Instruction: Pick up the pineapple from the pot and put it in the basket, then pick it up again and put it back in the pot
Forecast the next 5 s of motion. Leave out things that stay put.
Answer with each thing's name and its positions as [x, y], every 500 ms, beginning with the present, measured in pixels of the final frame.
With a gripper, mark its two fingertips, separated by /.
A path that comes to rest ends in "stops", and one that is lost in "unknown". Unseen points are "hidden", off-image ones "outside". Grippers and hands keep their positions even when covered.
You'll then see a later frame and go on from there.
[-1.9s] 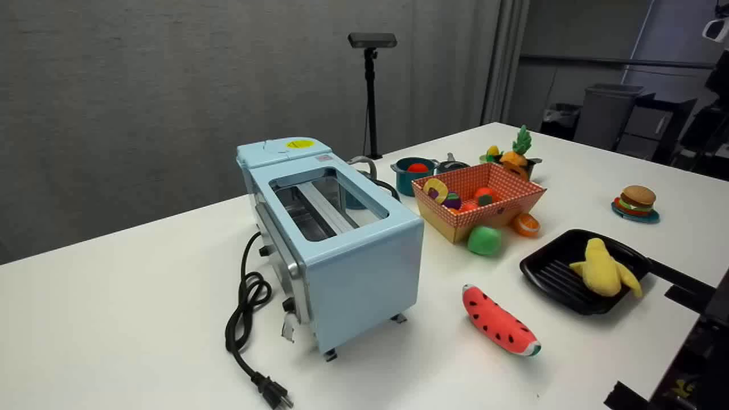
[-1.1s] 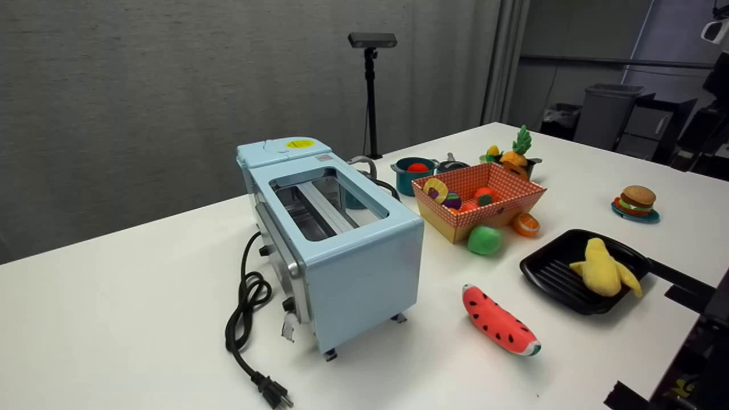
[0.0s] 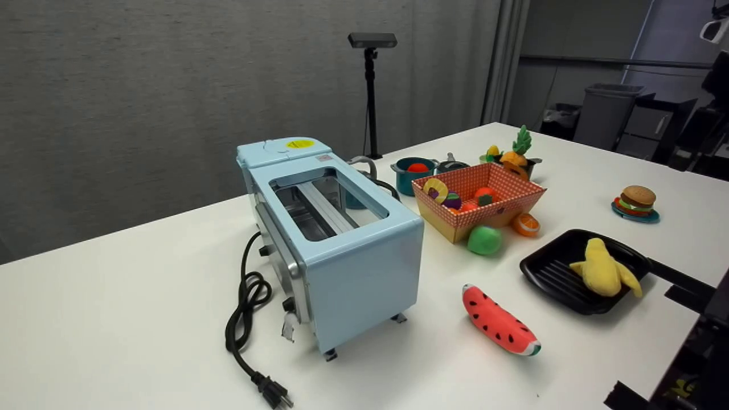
robot gripper: [672, 163]/[722, 177] [660, 160]/[710, 173] [648, 156]/[696, 169] [628, 150]/[673, 161] [615, 149]/[660, 161] [608, 149]/[653, 155] [601, 148]/[646, 150] [593, 147]/[637, 144] [565, 143]/[607, 139] [541, 143]/[582, 140] [522, 138]/[560, 137]

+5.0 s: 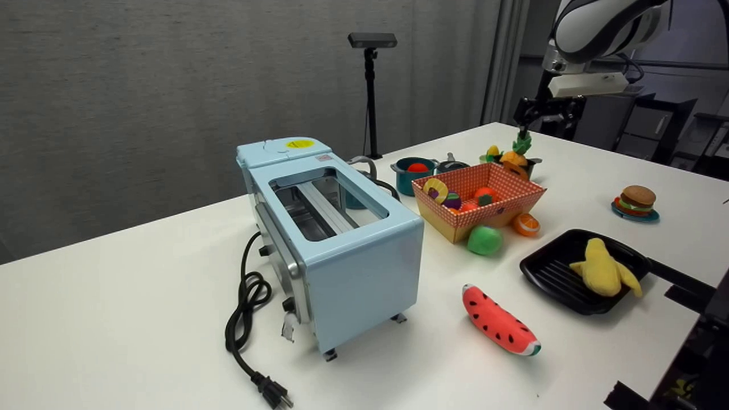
plush pineapple: [516, 157] [516, 157] [516, 157] [516, 157] [516, 157] [516, 157] [516, 157] [515, 157] [513, 156] [510, 149] [512, 140]
robot gripper: [522, 138]/[560, 137] [512, 141]/[549, 141] [506, 141]/[541, 141] [507, 135]/[542, 136] [508, 138]/[543, 140] [507, 143]/[541, 145] [505, 146]/[538, 147] [509, 146]/[527, 147] [512, 145]/[518, 146] [509, 134]/[516, 135] [511, 119]/[517, 120]

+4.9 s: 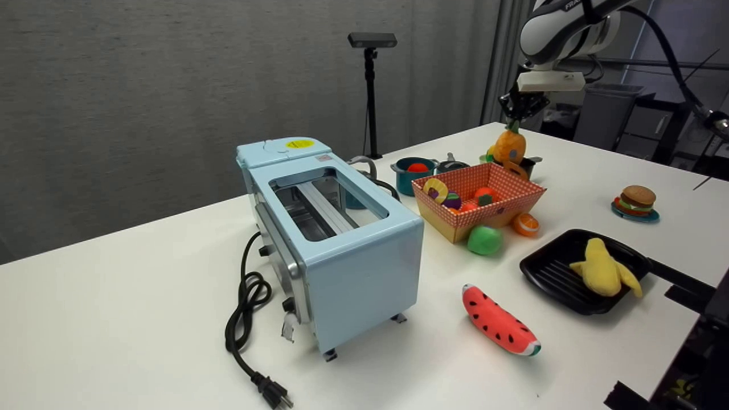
plush pineapple: [510, 140] [516, 139] [521, 133] [521, 132] [511, 138] [500, 145] [491, 154] [482, 163] [469, 177] stops
robot gripper: [509, 121]/[516, 122] [515, 115]/[521, 117] [520, 108]/[528, 107] [521, 107]/[529, 105] [510, 112]/[518, 110] [498, 121]/[506, 118] [487, 130]/[495, 128] [476, 141]/[484, 139] [465, 149]/[486, 143] [460, 152]/[489, 143] [454, 160]/[485, 150]

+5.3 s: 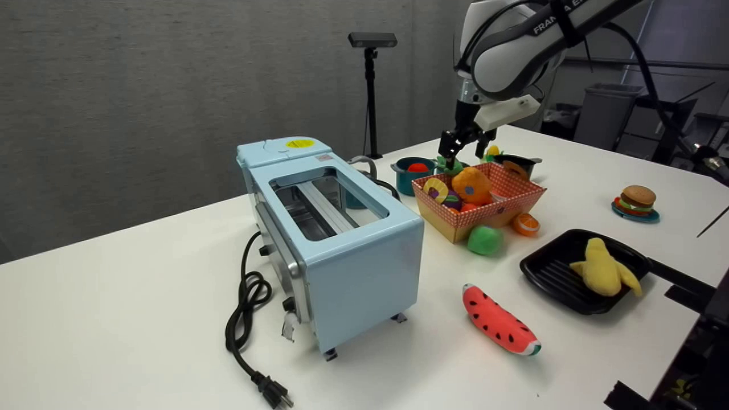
plush pineapple: [466, 181] [467, 181] [470, 182] [472, 180] [474, 175] [474, 153] [483, 133] [499, 121] [516, 109] [525, 114] [531, 120]
robot gripper: [449, 167]/[480, 157] [455, 177]/[484, 166] [460, 184]/[489, 172] [465, 179]/[484, 170] [469, 172]/[481, 165] [472, 152]/[482, 146] [480, 130]/[489, 126] [497, 117]/[505, 114] [514, 104]/[522, 101] [522, 108]/[531, 106] [529, 112]/[539, 110]

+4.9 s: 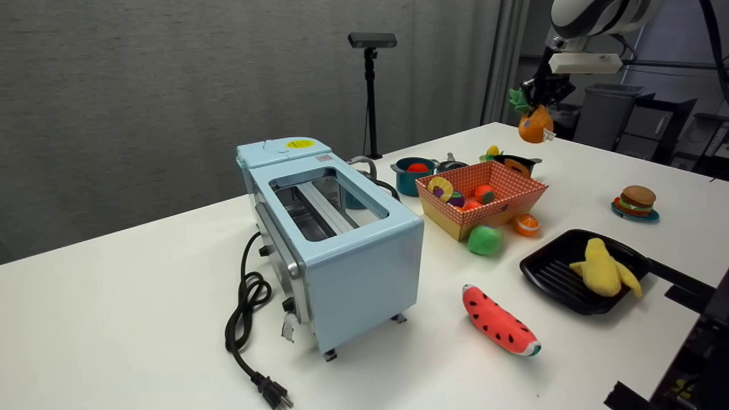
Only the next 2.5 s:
plush pineapple: [532, 118] [523, 131] [515, 144] [507, 156] [509, 159] [511, 161]
robot gripper: [530, 112]/[539, 109] [524, 117]/[542, 116] [518, 123]/[544, 122] [513, 129]/[547, 128] stops

